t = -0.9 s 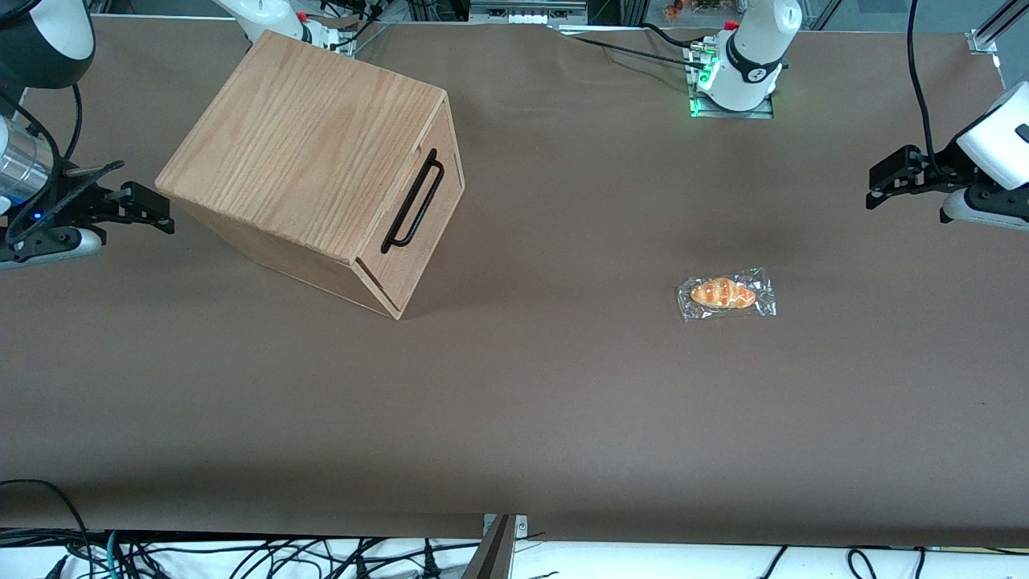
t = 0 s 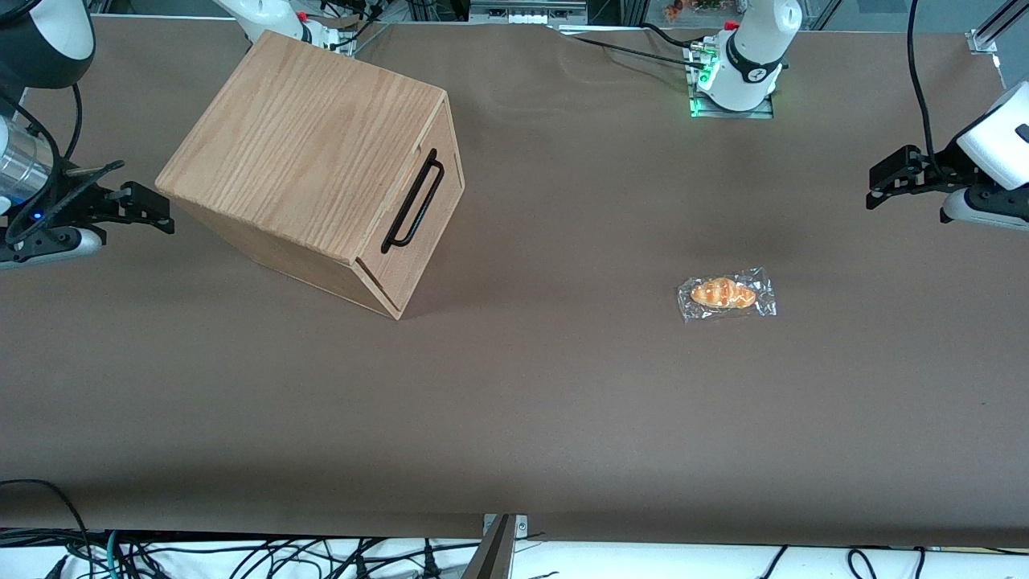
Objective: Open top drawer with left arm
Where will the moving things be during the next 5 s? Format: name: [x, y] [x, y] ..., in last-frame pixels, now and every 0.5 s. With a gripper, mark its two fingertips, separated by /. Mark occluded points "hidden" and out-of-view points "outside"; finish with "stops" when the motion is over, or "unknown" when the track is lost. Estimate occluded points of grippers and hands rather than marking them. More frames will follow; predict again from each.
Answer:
gripper: [870, 203]/[939, 215] [871, 203]/[940, 215] [870, 204]/[939, 215] [821, 216]/[878, 231] [680, 220]/[725, 243] [522, 204]/[571, 223] [442, 199]/[490, 215] [419, 184]/[466, 201] [420, 187]/[466, 203] [424, 196]/[470, 210] [430, 205]/[476, 221]

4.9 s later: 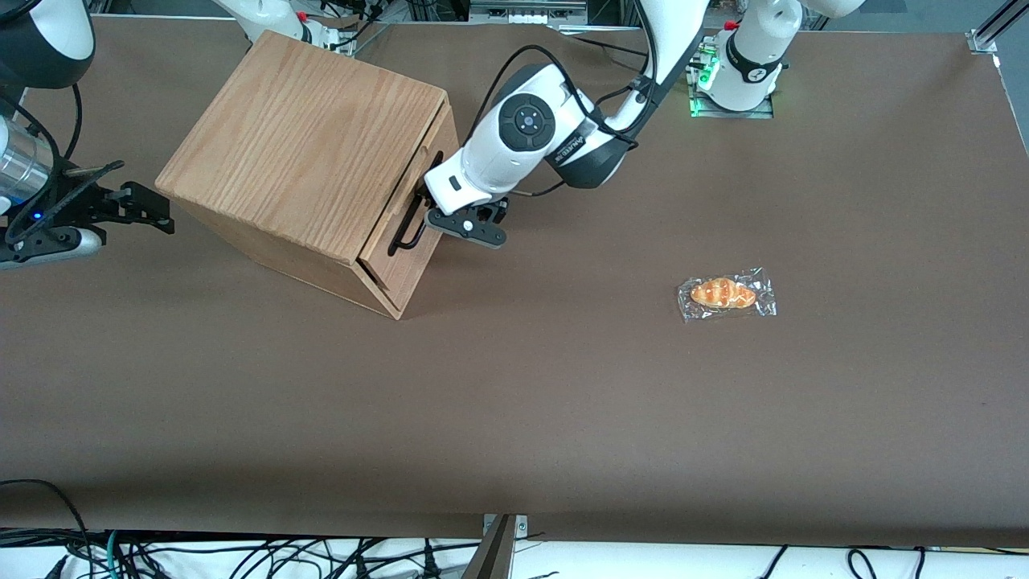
wooden drawer with black handle: [355, 182] [377, 190] [392, 196] [406, 202] [423, 209] [430, 212] stops
gripper: [428, 202]/[473, 217] [445, 224]/[490, 238] [469, 240]/[514, 254] [476, 244]/[521, 259] [488, 254]/[533, 268] [495, 255]/[540, 269] [492, 240]/[539, 254] [550, 273]/[599, 280] [669, 314]/[718, 315] [757, 324]/[805, 330] [867, 258]/[924, 266]

